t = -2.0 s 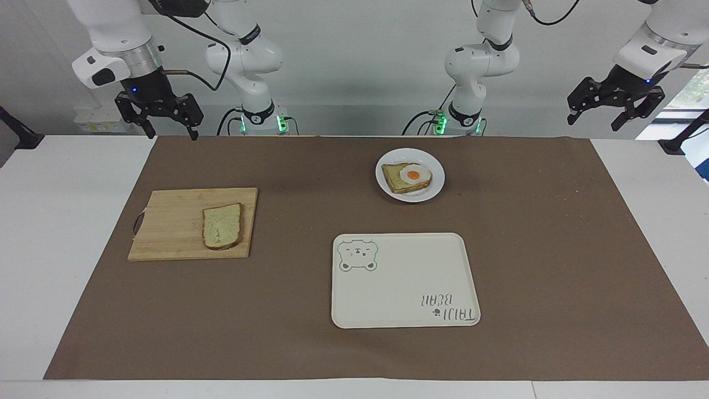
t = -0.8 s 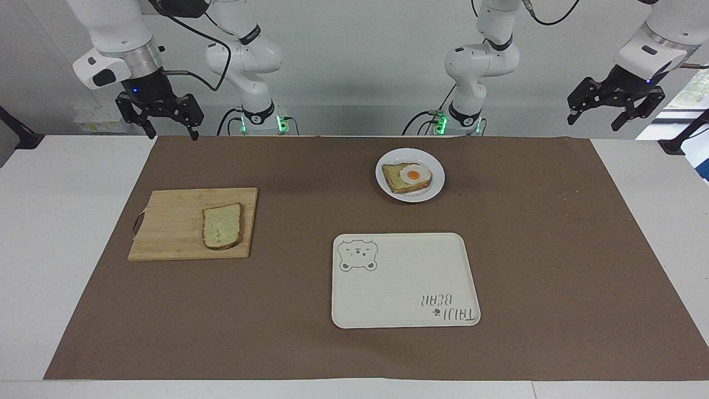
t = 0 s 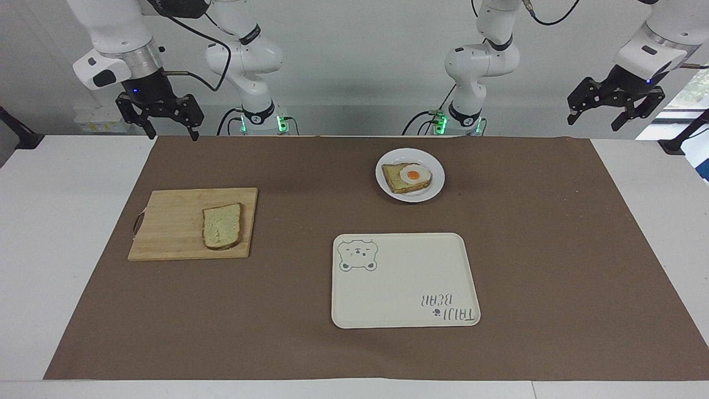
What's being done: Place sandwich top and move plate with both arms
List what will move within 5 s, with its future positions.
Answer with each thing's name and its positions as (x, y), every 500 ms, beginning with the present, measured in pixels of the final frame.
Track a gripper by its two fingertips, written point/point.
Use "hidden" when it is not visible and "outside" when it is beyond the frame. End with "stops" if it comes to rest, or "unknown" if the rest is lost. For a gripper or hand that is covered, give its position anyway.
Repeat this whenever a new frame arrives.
robot's right gripper: (154, 136)/(194, 138) (154, 136)/(194, 138) (153, 136)/(193, 138) (153, 136)/(193, 138) (153, 136)/(193, 138) (153, 136)/(192, 138) (152, 145)/(192, 145) (160, 197)/(201, 192) (177, 239)/(213, 231) (190, 244)/(220, 232) (193, 240)/(220, 228)

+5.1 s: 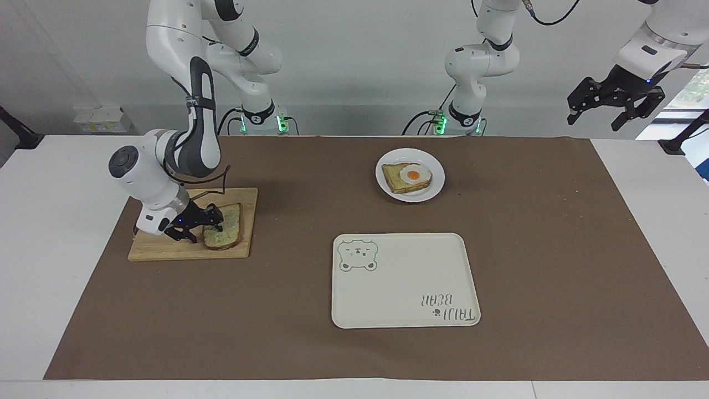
plain bread slice: (222, 226) (222, 227) (222, 228) (221, 229) (253, 227) (305, 217) (357, 196) (394, 176) (407, 174) (412, 174) (413, 178)
robot's right gripper: (194, 240)/(220, 229) (204, 237)/(213, 234) (207, 237)/(210, 235) (202, 237)/(206, 235) (225, 229)/(229, 228) (299, 215)/(303, 214) (343, 197)/(347, 195) (376, 177)/(379, 175) (393, 179)/(396, 178) (399, 178)/(402, 177) (393, 185)/(401, 181)

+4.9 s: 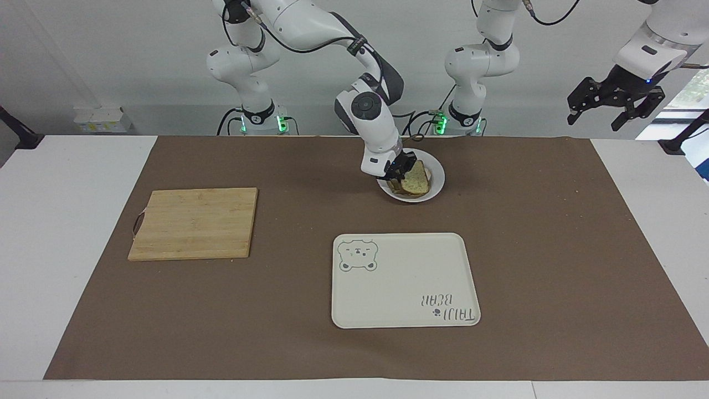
robot's right gripper: (397, 182)/(401, 180) (375, 197)/(398, 187) (343, 210)/(373, 199) (284, 218)/(318, 211) (241, 215)/(279, 211) (209, 176)/(250, 176) (170, 149)/(210, 154) (152, 133)/(193, 138) (144, 137)/(186, 139) (149, 136)/(191, 137) (156, 127)/(197, 128)

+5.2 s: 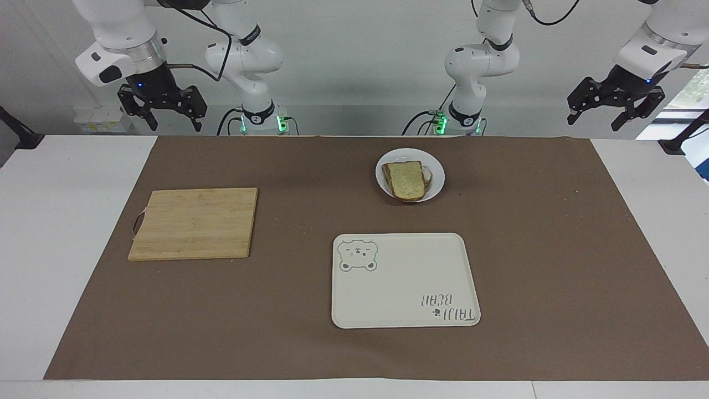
plain bread slice: (407, 181) (407, 181) (407, 181) (407, 181) (407, 181) (407, 181) (406, 181) (416, 187) (430, 210) (422, 248) (399, 275)
round white plate: (410, 175) (410, 175) (410, 175) (410, 175) (410, 175) (410, 175) (409, 175) (417, 182) (431, 204) (424, 240) (402, 266)
toast with fried egg: (407, 177) (407, 177) (407, 177) (407, 177) (407, 177) (407, 177) (405, 178) (414, 185) (427, 209) (420, 246) (399, 271)
robot's left gripper: (572, 122)/(613, 127) (566, 122)/(607, 128) (511, 127)/(541, 140) (468, 153)/(488, 169) (447, 164)/(460, 177) (435, 173)/(443, 180) (433, 175)/(434, 175) (444, 177)/(444, 177) (465, 202)/(466, 202) (448, 242)/(449, 242) (434, 258)/(434, 258)

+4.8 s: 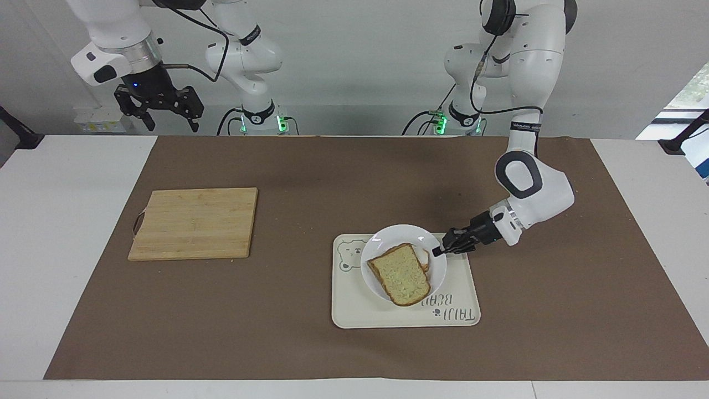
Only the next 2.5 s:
robot's left gripper: (435, 256)/(436, 256) (432, 258)/(433, 259) (449, 266)/(465, 272) (506, 234)/(540, 244) (545, 156)/(586, 165) (556, 122)/(599, 128)

